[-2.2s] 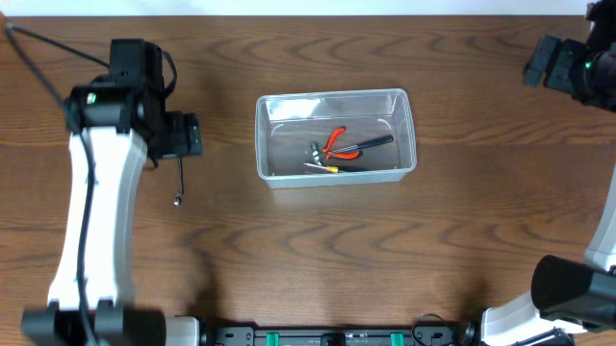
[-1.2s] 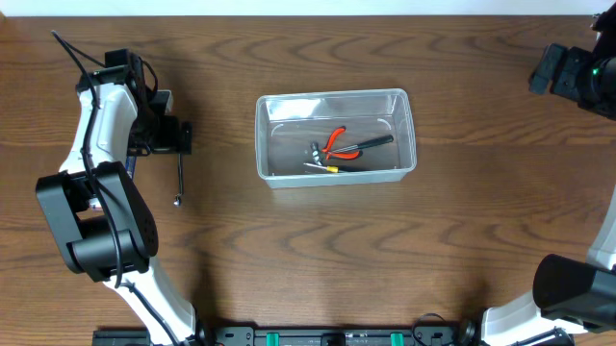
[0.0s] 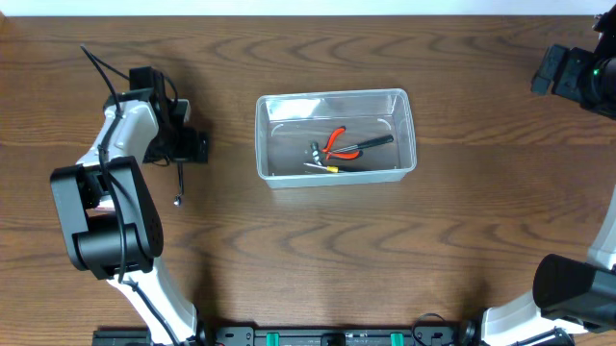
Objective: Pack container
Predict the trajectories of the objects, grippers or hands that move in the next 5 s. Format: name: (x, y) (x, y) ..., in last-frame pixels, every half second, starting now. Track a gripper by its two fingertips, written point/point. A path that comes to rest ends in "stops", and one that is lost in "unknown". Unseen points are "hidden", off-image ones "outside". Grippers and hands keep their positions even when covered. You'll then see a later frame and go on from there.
silver metal wrench: (179, 170) (179, 170) (179, 170) (179, 170) (180, 170) (181, 170) (193, 166) (246, 146) (300, 125) (320, 132) (315, 147)
robot's left gripper: (162, 159)/(203, 160) (163, 164)/(204, 165) (165, 170)/(204, 169) (176, 173)/(193, 172) (177, 173)/(191, 172) (181, 173)/(186, 172) (183, 172)/(184, 172) (179, 123)/(180, 123) (300, 96)/(300, 97) (320, 139)/(320, 140) (308, 136)/(318, 157)

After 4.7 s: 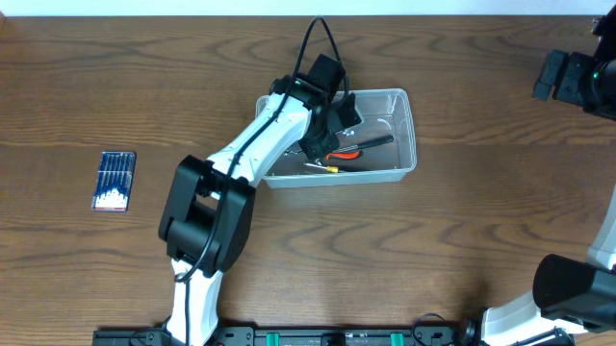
robot's left gripper: (318, 144)/(318, 145) (298, 128)/(312, 155) (121, 74)/(180, 95) (57, 153)/(108, 139) (81, 168)/(126, 162) (81, 162)/(125, 163) (90, 177)/(132, 178) (91, 180)/(133, 180) (99, 180)/(131, 180) stops
robot's right gripper: (538, 85)/(598, 103) (538, 87)/(597, 104) (538, 87)/(597, 104) (539, 83)/(599, 100) (544, 78)/(605, 95) (552, 79)/(614, 96) (555, 79)/outside stops

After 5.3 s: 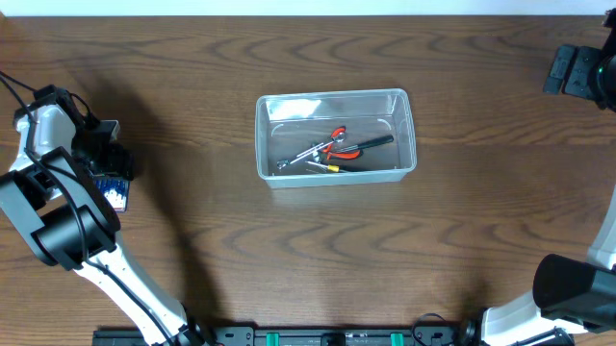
blue precision screwdriver set case: (112, 181) (111, 180) (157, 102) (322, 116) (323, 130) (323, 144) (323, 159) stops
robot's left gripper: (101, 180)/(128, 180) (99, 181)/(127, 178) (153, 86)/(187, 96) (317, 96)/(329, 125) (324, 132)/(332, 158) (323, 129)/(333, 162) (314, 114)/(329, 155) (149, 41)/(205, 60) (118, 85)/(170, 84) (173, 121)/(223, 128) (183, 172)/(237, 188)
robot's right gripper: (556, 78)/outside (556, 78)/outside (556, 78)/outside (554, 79)/outside (552, 85)/(614, 99) (551, 87)/(614, 101) (535, 85)/(596, 97) (489, 59)/(545, 64) (473, 80)/(523, 86) (483, 87)/(536, 96) (456, 174)/(511, 178)

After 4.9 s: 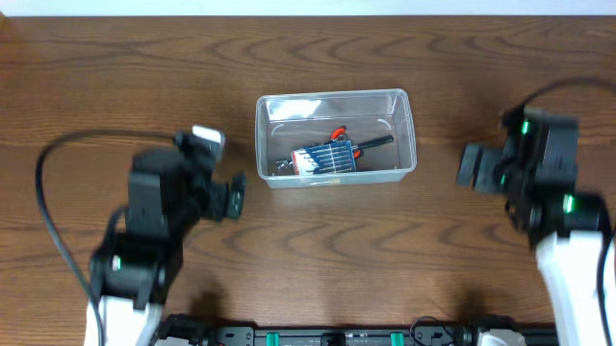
robot's left gripper: (186, 159)/(239, 175) (162, 181)/(221, 194) (152, 182)/(212, 192) (151, 182)/(212, 192) (151, 182)/(211, 192) (151, 183)/(211, 192) (151, 183)/(211, 192) (151, 183)/(211, 192) (151, 183)/(211, 192) (151, 219)/(208, 227) (147, 204)/(206, 206)
robot's right gripper: (462, 157)/(516, 164) (457, 204)/(512, 210) (459, 206)/(513, 215) (459, 207)/(513, 215) (483, 204)/(544, 214) (478, 183)/(540, 188) (450, 193)/(505, 191) stops

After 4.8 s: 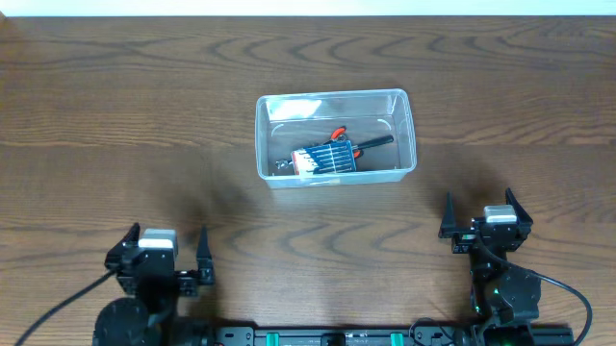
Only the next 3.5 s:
robot's left gripper: (141, 224)/(202, 226) (149, 189)/(205, 186) (160, 196)/(213, 195) (171, 193)/(223, 198) (176, 192)/(228, 199) stops

